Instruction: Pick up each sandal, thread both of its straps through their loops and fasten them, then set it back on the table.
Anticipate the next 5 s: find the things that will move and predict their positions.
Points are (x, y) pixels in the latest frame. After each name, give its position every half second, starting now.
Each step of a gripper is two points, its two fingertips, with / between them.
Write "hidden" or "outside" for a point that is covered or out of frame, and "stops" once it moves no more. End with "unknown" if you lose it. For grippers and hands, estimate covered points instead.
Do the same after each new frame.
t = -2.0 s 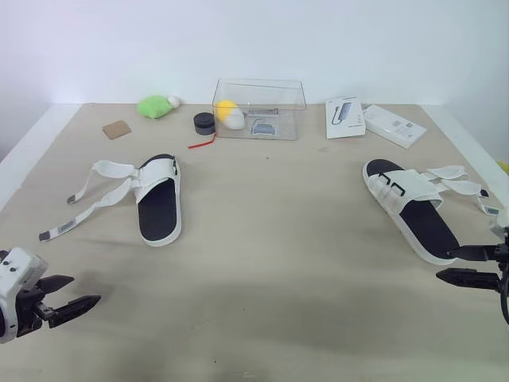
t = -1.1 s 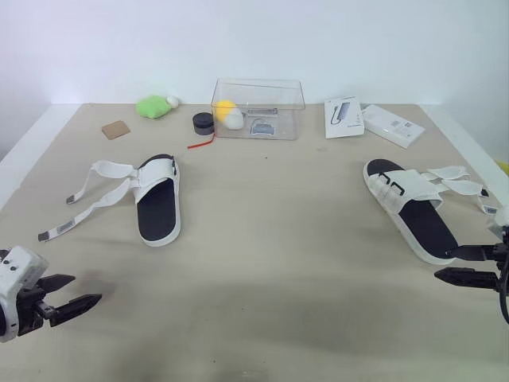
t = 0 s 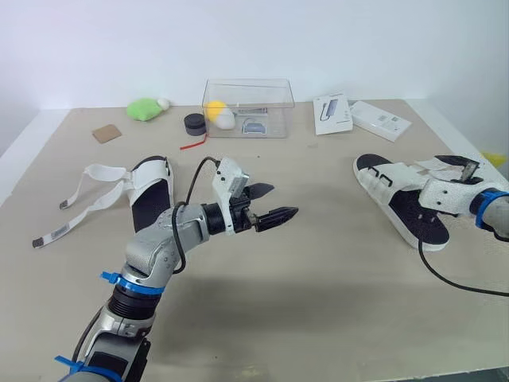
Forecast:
white and black strap sandal: (400, 198) (400, 198) (356, 214) (311, 229) (300, 236) stops
left gripper: (275, 187)/(299, 209) (274, 187)/(297, 209) (248, 186)/(270, 207) (222, 186)/(242, 206) (219, 196)/(237, 216) (243, 215)/(248, 221) (258, 232)/(258, 235) stops
right gripper: (434, 157)/(417, 193) (416, 163)/(408, 189) (363, 188)/(360, 204) (310, 213)/(312, 218) (299, 226)/(302, 228) (337, 178)/(337, 208) (326, 157)/(332, 178) (306, 158)/(314, 180) (292, 159)/(299, 177) (282, 166)/(285, 170) (264, 202)/(270, 218)

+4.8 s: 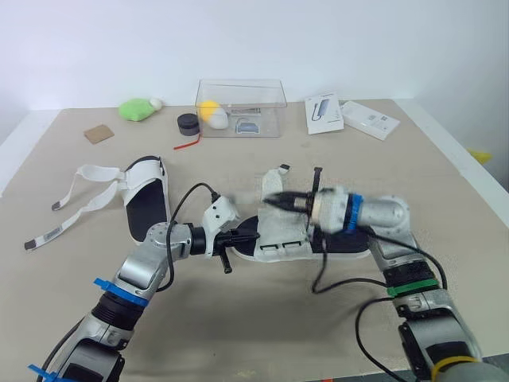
right gripper: (262, 199)/(263, 201) (268, 208)/(280, 243) (293, 267)/(292, 246) (290, 294)/(291, 253) (277, 284)/(281, 267) (279, 253)/(281, 252) (287, 225)/(288, 227) (296, 227)/(298, 230) (302, 230)/(304, 232) (304, 237)/(306, 239) (307, 241)/(308, 244)

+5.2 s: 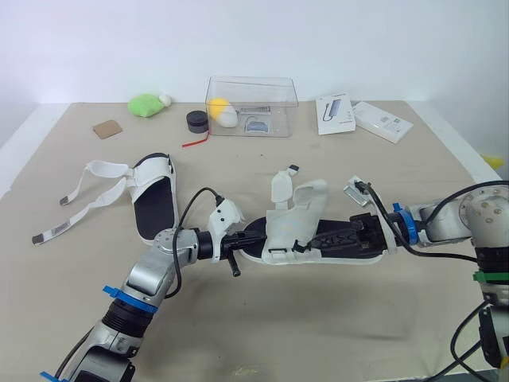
right gripper: (308, 243)/(309, 245) (306, 242)/(308, 244) (296, 234)/(298, 236) (296, 228)/(297, 230) (295, 222)/(297, 224) (295, 231)/(297, 233) (296, 241)/(299, 241) (299, 254)/(302, 250) (304, 269)/(308, 261) (300, 270)/(305, 262) (291, 262)/(296, 259)

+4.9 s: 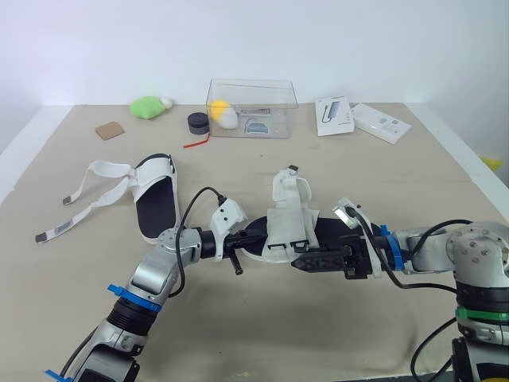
left gripper: (268, 233)/(268, 237) (269, 234)/(269, 238) (270, 235)/(270, 239) (270, 236)/(270, 240) (270, 241)/(270, 245) stops
right gripper: (290, 263)/(296, 260) (295, 255)/(297, 253) (303, 312)/(305, 307) (317, 322)/(324, 305) (331, 279)/(344, 317) (307, 290)/(321, 312) (304, 306)/(308, 310) (296, 262)/(299, 266) (293, 207)/(294, 210) (299, 187)/(301, 191) (303, 194)/(305, 197)

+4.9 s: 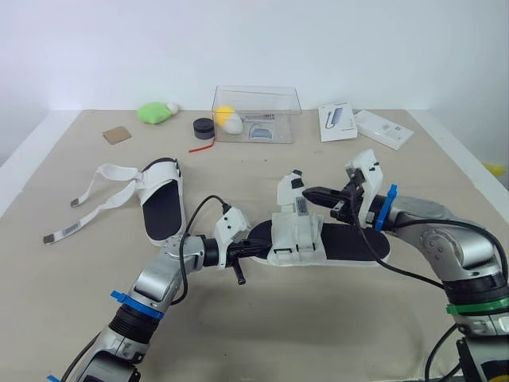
white and black strap sandal: (315, 240) (315, 240) (315, 240) (315, 240) (315, 240) (316, 240) (317, 244) (320, 250) (320, 248) stops
right gripper: (301, 192)/(304, 195) (307, 201)/(310, 204) (322, 205)/(326, 208) (297, 154)/(313, 170) (289, 160)/(299, 171) (280, 165)/(286, 171) (267, 194)/(270, 198) (257, 233)/(259, 234) (271, 245)/(272, 232) (285, 258)/(285, 231) (286, 273)/(286, 251)

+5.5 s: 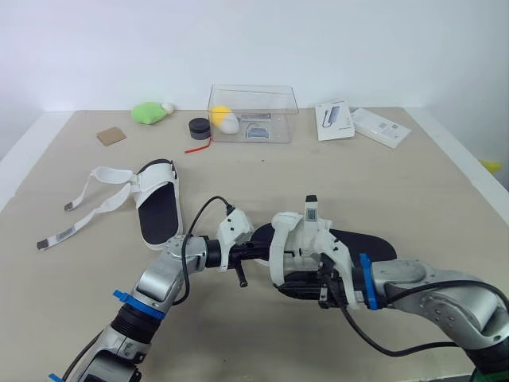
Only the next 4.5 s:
right gripper: (278, 289)/(280, 285) (272, 245)/(274, 247) (283, 242)/(286, 244) (287, 241)/(289, 243) (287, 244)/(289, 246) (289, 245)/(291, 247) (290, 244)/(293, 247) (288, 246)/(291, 248) (289, 247)/(291, 249) (290, 251)/(292, 254)

